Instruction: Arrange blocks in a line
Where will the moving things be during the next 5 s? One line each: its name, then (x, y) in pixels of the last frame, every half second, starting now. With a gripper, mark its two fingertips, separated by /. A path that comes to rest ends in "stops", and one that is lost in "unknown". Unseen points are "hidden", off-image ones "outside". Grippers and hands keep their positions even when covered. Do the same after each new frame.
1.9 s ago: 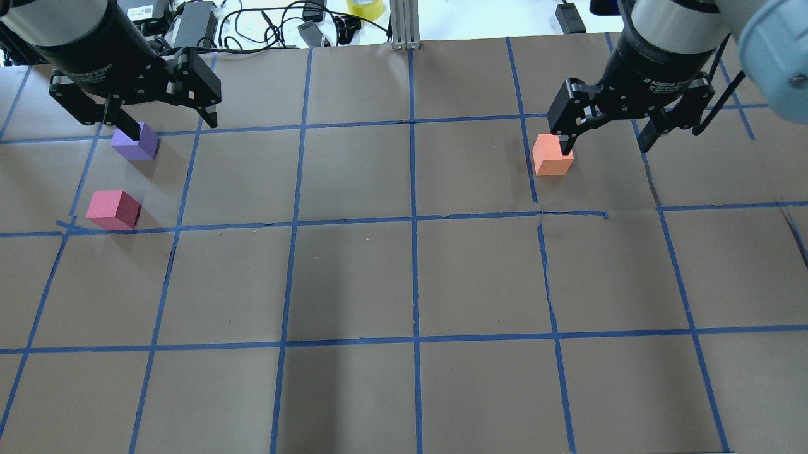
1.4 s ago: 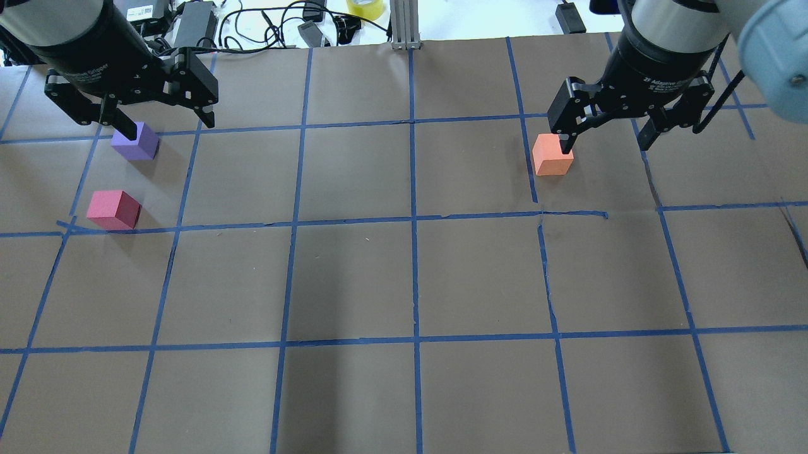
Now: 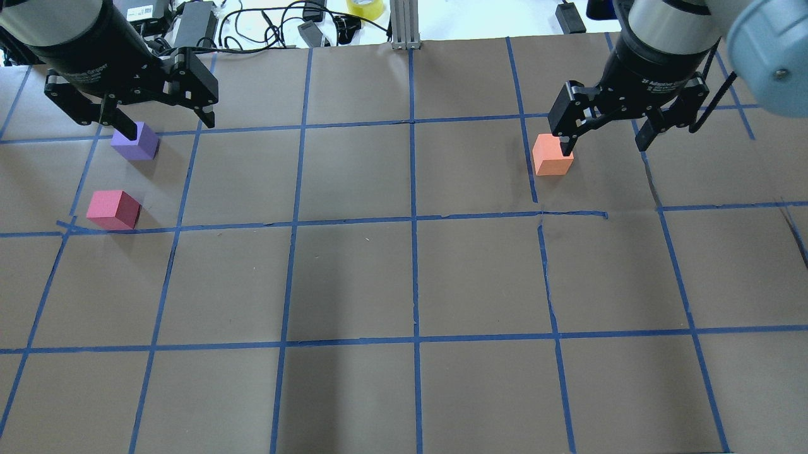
orange block: (552, 154) (552, 154) (552, 154) (552, 154) (552, 154) (549, 152) (531, 147) (457, 157) (414, 165) (396, 172) (387, 173)
robot's right gripper: (567, 150)/(636, 146) (548, 139)/(606, 134) (537, 131)/(586, 127) (537, 140)/(582, 140) (533, 152)/(574, 152) (537, 155)/(566, 155) (524, 140)/(551, 140) (440, 146)/(468, 147) (393, 170)/(420, 170) (380, 172)/(407, 172) (376, 173)/(402, 173)

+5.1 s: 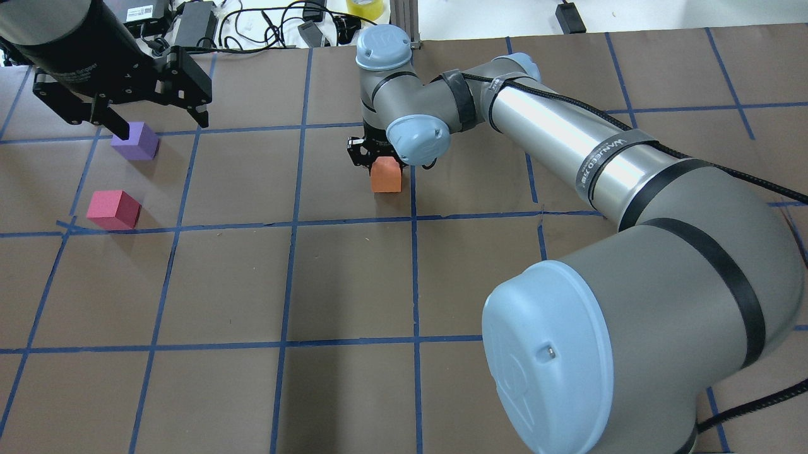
orange block: (386, 173) (384, 173) (384, 173) (384, 173) (384, 173) (384, 173) (384, 173) (384, 173) (385, 174) (386, 175) (319, 159)
robot's left gripper: (134, 136)/(205, 124) (133, 137)/(204, 124) (127, 134)/(199, 122) (97, 133)/(173, 127) (170, 112)/(230, 98) (295, 99)/(341, 90) (356, 133)/(398, 129) (361, 154)/(402, 152) (375, 170)/(416, 166) (369, 176)/(408, 174) (361, 169)/(385, 168)
robot's right gripper: (375, 173)/(401, 173) (366, 170)/(407, 170) (376, 140)/(423, 143) (427, 122)/(484, 124) (502, 152)/(565, 150) (528, 170)/(592, 165) (536, 162)/(602, 157) (544, 160)/(609, 153) (542, 157)/(606, 153) (530, 155)/(592, 153) (537, 158)/(600, 155)

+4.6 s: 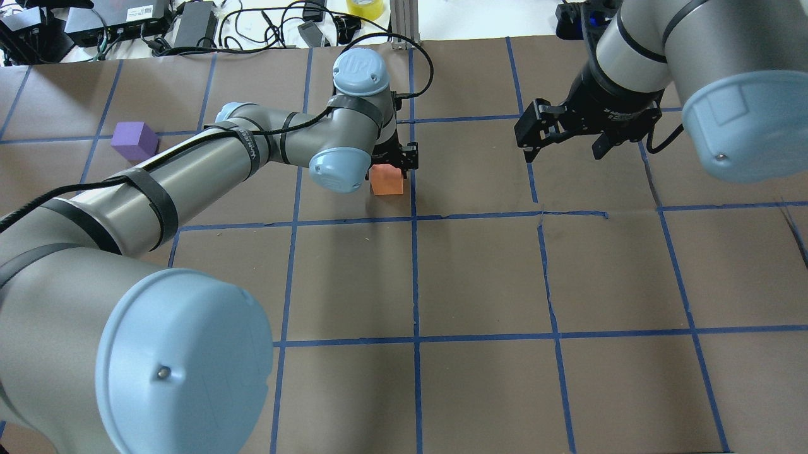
orange block: (386, 175) (312, 157) (237, 139) (145, 138) (107, 149) (111, 155) (115, 161) (118, 168) (121, 173) stops
robot's left gripper: (369, 176)/(406, 174) (356, 167)/(380, 166) (251, 136)/(278, 135) (127, 138)/(153, 143) (100, 150)/(124, 153) (110, 157)/(132, 158) (114, 161)/(136, 163) (122, 174)/(143, 175) stops
robot's right gripper: (530, 156)/(593, 153) (538, 159)/(602, 155) (544, 162)/(608, 158) (544, 161)/(608, 157) (544, 162)/(609, 158) (544, 162)/(609, 159) (544, 162)/(609, 158) (544, 162)/(609, 158) (544, 161)/(609, 157) (544, 161)/(608, 157) (554, 163)/(619, 157)

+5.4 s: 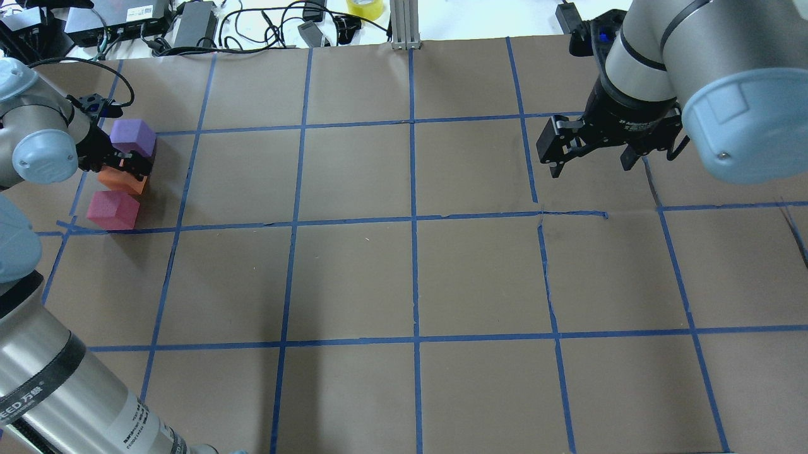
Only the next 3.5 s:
robot's left gripper: (123, 180)/(147, 182) (107, 176)/(144, 179) (110, 164)/(148, 166) (78, 149)/(122, 148) (27, 140)/(88, 129) (148, 137)/(215, 119) (188, 153)/(255, 139) (190, 149)/(256, 142)

